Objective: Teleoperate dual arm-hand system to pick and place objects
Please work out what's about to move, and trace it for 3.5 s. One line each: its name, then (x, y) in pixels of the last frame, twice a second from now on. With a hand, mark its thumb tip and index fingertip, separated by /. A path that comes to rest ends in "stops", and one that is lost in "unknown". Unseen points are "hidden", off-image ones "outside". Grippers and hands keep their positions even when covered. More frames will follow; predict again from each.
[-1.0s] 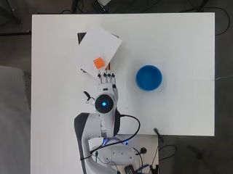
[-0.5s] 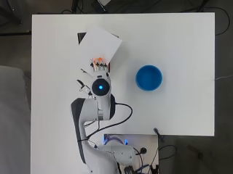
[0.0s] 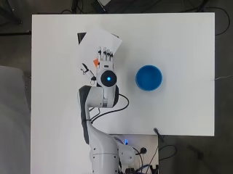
orange cube: (99, 63) (99, 63) (95, 67) (113, 72) (128, 73) (144, 75) (149, 76) (149, 76)
white five-fingered robot hand: (82, 64)/(100, 47) (87, 67)/(100, 53) (89, 67)/(94, 59) (107, 71)/(113, 63) (123, 72)/(129, 66) (138, 72)/(145, 69) (143, 70)/(155, 64) (142, 67)/(158, 57)

